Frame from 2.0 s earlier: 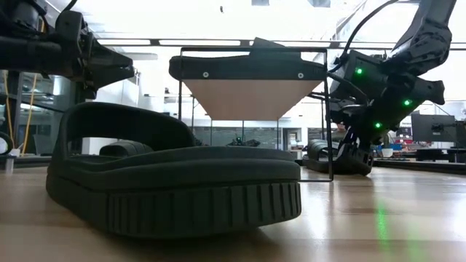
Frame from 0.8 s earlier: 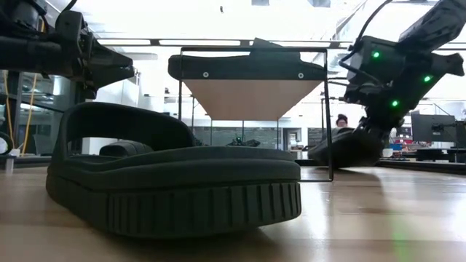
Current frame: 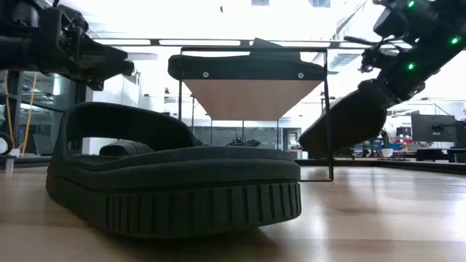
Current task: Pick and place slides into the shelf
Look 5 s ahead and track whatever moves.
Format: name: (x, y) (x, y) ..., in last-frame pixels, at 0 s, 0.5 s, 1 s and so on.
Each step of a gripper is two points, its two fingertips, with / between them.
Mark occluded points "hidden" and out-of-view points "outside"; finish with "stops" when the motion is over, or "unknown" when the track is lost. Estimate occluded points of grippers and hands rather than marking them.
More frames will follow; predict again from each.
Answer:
black slide sandal: (343, 122) (333, 83) (325, 33) (293, 7) hidden hidden hidden hidden hidden hidden hidden
robot's left gripper: (134, 66)/(130, 58) (130, 58)/(121, 50) (125, 50)/(113, 42) (119, 36)/(104, 26) (116, 12)/outside (120, 16)/(106, 3) (117, 7)/outside (122, 5)/outside outside outside outside
robot's right gripper: (361, 114)/(361, 114) (352, 80)/(352, 80) (338, 43)/(338, 43) outside outside outside outside outside outside outside outside

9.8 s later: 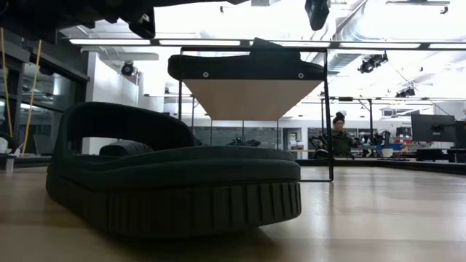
black slide sandal: (208, 0) (213, 1) (215, 2) (206, 8) (212, 5) (219, 7) (224, 6) (210, 21) (215, 26) (221, 31) (225, 48)
robot's left gripper: outside outside outside (157, 8)/(153, 6) outside outside outside (168, 4)/(168, 6) (176, 20)/(175, 25) (179, 28)/(177, 31) (189, 52)/(187, 56)
robot's right gripper: outside outside outside outside/(295, 3) outside/(297, 10) (297, 4)/(297, 15) (303, 4)/(303, 15) (314, 8)/(314, 18) (314, 9)/(314, 19) (314, 11)/(314, 21) (310, 12)/(310, 23)

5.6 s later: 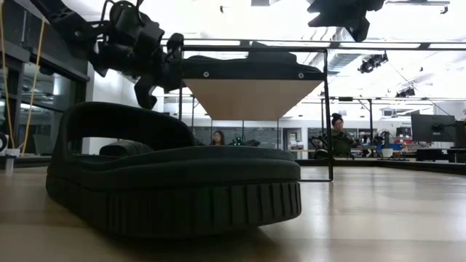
black slide sandal: (230, 71) (234, 68) (237, 69) (238, 75) (239, 80) (240, 84) stops
black slide sandal: (246, 66) (253, 62) (257, 59) stops
robot's left gripper: (204, 77)/(202, 81) (209, 60)/(206, 65) (210, 68)/(208, 73) (207, 82)/(203, 89) (209, 79)/(201, 92) (203, 94)/(194, 110) (187, 100)/(180, 116) (160, 56)/(160, 65) (143, 71)/(140, 71) (123, 97)/(118, 102) (123, 114)/(124, 124)
robot's right gripper: (308, 13)/(309, 24) (308, 14)/(309, 24) (308, 14)/(309, 24) (308, 14)/(309, 24) (308, 14)/(309, 24) (308, 14)/(309, 24) (309, 15)/(309, 25) (310, 7)/(310, 18) outside/(307, 4) stops

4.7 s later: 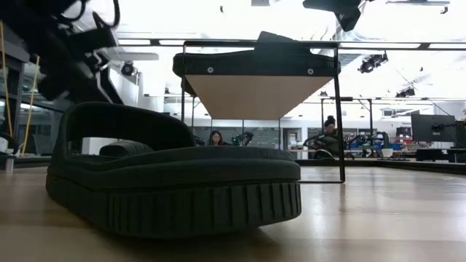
robot's left gripper: (123, 106)/(118, 114) (115, 125)/(119, 132) (114, 139)/(124, 141) (134, 137)/(143, 130) (119, 131)/(129, 123) (113, 136)/(124, 128) (109, 140)/(120, 133) (112, 147)/(124, 141) (121, 147)/(134, 140) (123, 149)/(136, 143) (126, 144)/(139, 138)

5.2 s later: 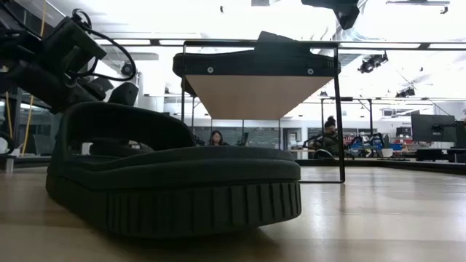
black slide sandal: (131, 156) (133, 156) (136, 156) (138, 156) (138, 156) (138, 156) (138, 156) (135, 156) (134, 156) (132, 155) (136, 144)
robot's left gripper: (126, 143)/(139, 137) (127, 140)/(136, 135) (131, 137)/(132, 136) (144, 139)/(146, 138) (135, 137)/(136, 143) (137, 132)/(135, 142) (142, 138)/(139, 152) (142, 138)/(140, 153) (139, 145)/(138, 156) (138, 143)/(138, 145) (135, 133)/(135, 133)
robot's right gripper: outside/(303, 1) outside/(303, 1) outside/(303, 1) outside/(303, 1) outside/(304, 4) outside/(304, 6) outside/(304, 6) outside/(304, 7) outside/(304, 7) outside/(304, 7) (306, 11)/(306, 20)

